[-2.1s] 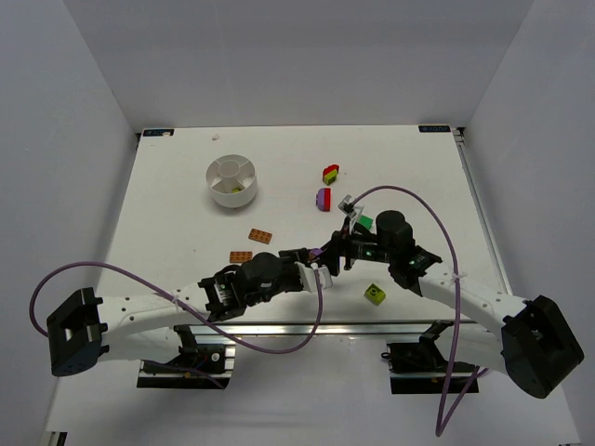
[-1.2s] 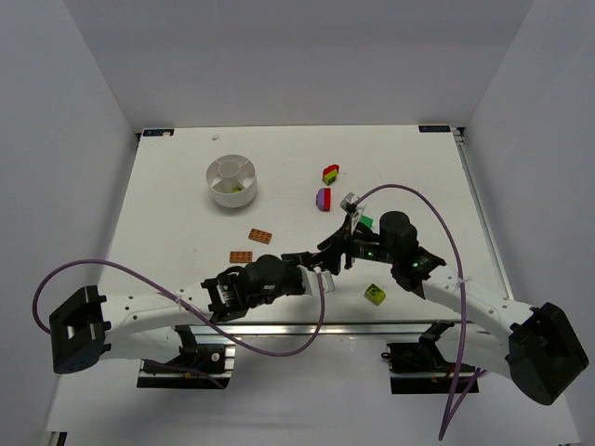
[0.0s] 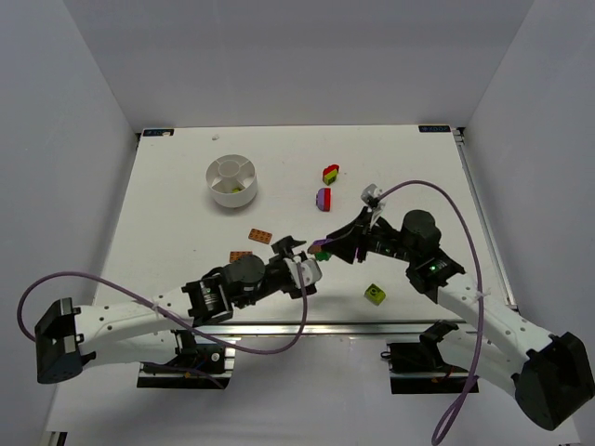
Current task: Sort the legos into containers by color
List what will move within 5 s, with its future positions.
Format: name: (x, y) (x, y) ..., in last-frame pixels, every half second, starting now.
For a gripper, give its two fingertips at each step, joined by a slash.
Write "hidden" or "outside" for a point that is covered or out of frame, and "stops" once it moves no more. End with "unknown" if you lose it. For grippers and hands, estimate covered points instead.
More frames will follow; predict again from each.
purple lego with tan patch: (319, 246) (334, 230) (345, 221) (346, 228) (346, 231) (347, 232) (348, 233) (343, 230) (340, 229) (342, 222) (348, 196)
small green lego: (323, 256) (336, 240) (346, 233) (347, 240) (349, 243) (350, 245) (351, 246) (347, 243) (344, 242) (341, 244) (322, 238)
robot's left gripper: (307, 242)/(321, 271) (310, 232)/(331, 262) (327, 225)/(341, 247) (347, 232)/(354, 252) (348, 232)/(351, 250) (350, 236)/(352, 248) (352, 238)/(353, 248) (345, 234)/(347, 243) (342, 234)/(345, 243) (340, 239)/(343, 247) (330, 246)/(334, 254)
robot's right gripper: (321, 244)/(325, 237) (339, 228)/(344, 219) (350, 222)/(354, 211) (353, 227)/(354, 216) (353, 230)/(354, 219) (354, 233)/(354, 221) (356, 234)/(356, 222) (349, 226)/(350, 215) (348, 227)/(348, 216) (350, 222)/(350, 211) (359, 204)/(361, 192)

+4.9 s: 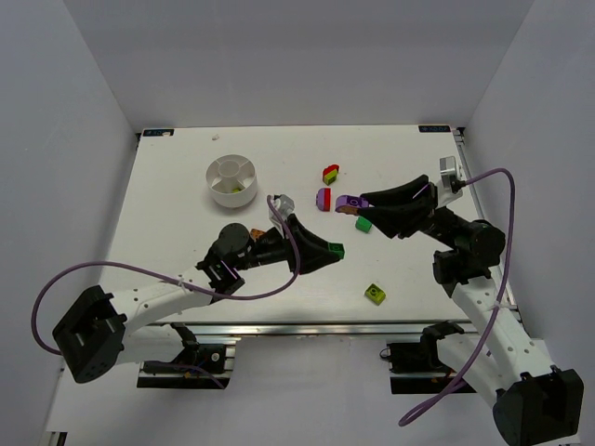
purple lego with tan patch: (350, 204) (344, 173) (292, 165) (257, 168) (245, 173) (246, 175) stops
small green lego: (336, 250) (284, 204) hidden hidden hidden hidden hidden hidden hidden hidden hidden
robot's left gripper: (337, 248)/(339, 256) (280, 204)/(289, 207) (234, 205)/(246, 206) (215, 203)/(227, 203) (215, 203)/(228, 204) (217, 203)/(229, 204) (217, 203)/(230, 204) (217, 203)/(229, 204) (215, 204)/(228, 204) (225, 196)/(236, 196) (227, 182)/(238, 181)
robot's right gripper: (359, 205)/(361, 194) (349, 173)/(354, 163) (282, 169)/(287, 161) (260, 165)/(264, 156) (244, 170)/(248, 161) (246, 172)/(249, 163) (246, 172)/(249, 163) (244, 176)/(251, 161) (260, 186)/(260, 185) (300, 230)/(299, 218) (317, 243)/(317, 231)

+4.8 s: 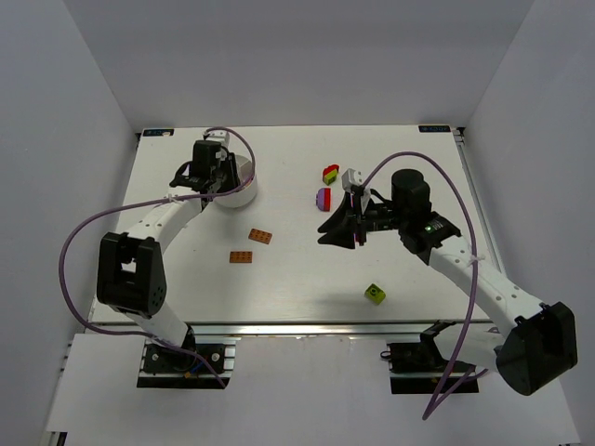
robot's left gripper: (227, 183)/(238, 182) (219, 181)/(229, 180) (219, 185)/(230, 184) (219, 185)/(230, 184) (218, 187)/(233, 185) (227, 184)/(227, 184) (234, 163)/(251, 164) (238, 167)/(256, 168) (237, 167)/(257, 168) (238, 169)/(258, 169) (237, 172)/(257, 170)
robot's right gripper: (317, 239)/(317, 230) (316, 237)/(316, 229) (316, 238)/(317, 229) (317, 237)/(317, 228) (318, 235)/(318, 226) (320, 226)/(322, 218) (323, 227)/(335, 207) (323, 209)/(323, 181) (322, 212)/(321, 188) (325, 205)/(325, 181) (327, 211)/(327, 189)

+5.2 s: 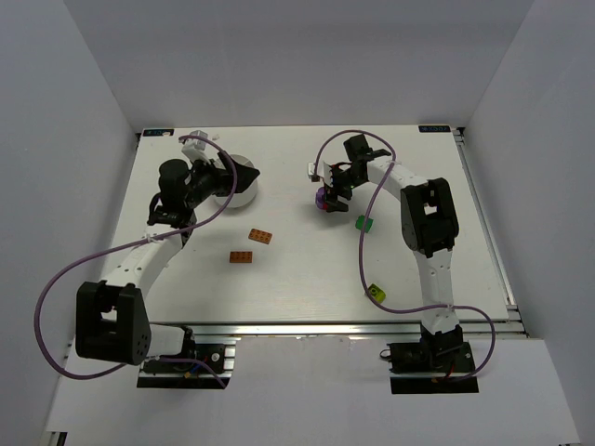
rounded purple lego: (320, 199) (319, 201) (312, 213) (302, 226) (302, 216) (299, 219) (300, 219) (300, 218) (301, 216) (303, 211) (287, 196)
long red lego: (327, 199) (326, 202) (320, 213) (311, 226) (311, 216) (307, 219) (308, 219) (309, 218) (309, 217) (309, 214) (312, 212)
robot's left gripper: (238, 173)/(258, 171) (245, 173)/(262, 171) (262, 177)/(276, 177) (290, 199)/(301, 201) (295, 204)/(303, 205) (299, 207)/(304, 208) (301, 205)/(305, 206) (302, 206)/(306, 207) (300, 204)/(305, 205) (301, 209)/(306, 210) (296, 205)/(299, 205)
robot's right gripper: (327, 211)/(327, 189) (326, 210)/(326, 192) (321, 219)/(322, 198) (310, 238)/(312, 214) (306, 228)/(311, 203) (303, 229)/(308, 205) (304, 227)/(310, 202) (305, 227)/(311, 202) (304, 226)/(311, 201) stops

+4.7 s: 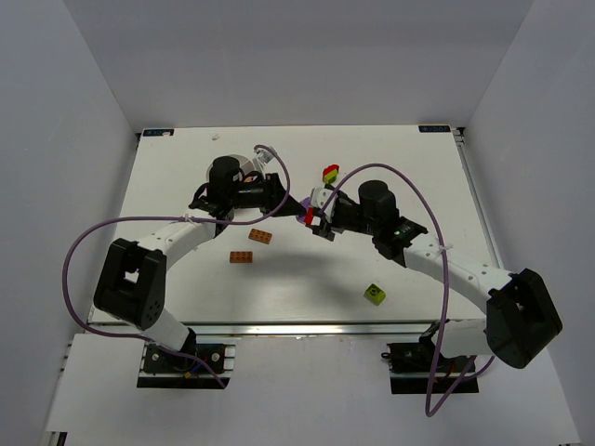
rounded purple lego: (303, 210) (277, 186) (258, 156) hidden hidden hidden hidden hidden (246, 177) stops
robot's left gripper: (302, 210)/(306, 211) (275, 188)/(279, 188) (252, 157)/(261, 157) (250, 167)/(260, 169) (246, 162)/(256, 164) (242, 162)/(252, 165) (241, 162)/(253, 165) (241, 163)/(254, 166) (243, 155)/(264, 160) (275, 198)/(289, 201) (296, 207)/(302, 211)
robot's right gripper: (306, 223)/(312, 199) (312, 221)/(319, 197) (314, 225)/(321, 201) (313, 227)/(319, 202) (313, 227)/(319, 203) (313, 227)/(320, 203) (314, 228)/(320, 203) (315, 227)/(321, 203) (315, 231)/(321, 207) (316, 235)/(319, 208) (310, 234)/(313, 208)

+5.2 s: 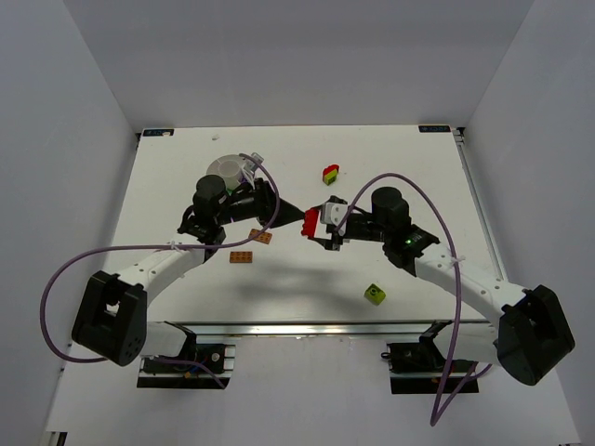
long red lego: (310, 223) (301, 232) (301, 232) (301, 227) (296, 223) (269, 186) (244, 157) (234, 152) (229, 152) hidden (229, 172)
robot's left gripper: (298, 209)/(305, 214) (300, 213)/(306, 217) (302, 218)/(308, 221) (304, 222)/(309, 225) (304, 222)/(308, 225) (258, 182)/(267, 183) (234, 148)/(244, 148) (225, 149)/(235, 149) (223, 152)/(233, 152) (217, 157)/(239, 157) (208, 142)/(235, 140)
robot's right gripper: (307, 236)/(310, 210) (298, 242)/(301, 216) (299, 242)/(303, 216) (300, 239)/(304, 213) (299, 240)/(305, 208) (321, 215)/(328, 199) (328, 214)/(328, 214) (330, 214)/(330, 214) (334, 211)/(335, 210) (337, 210)/(338, 208) (334, 216)/(341, 198)

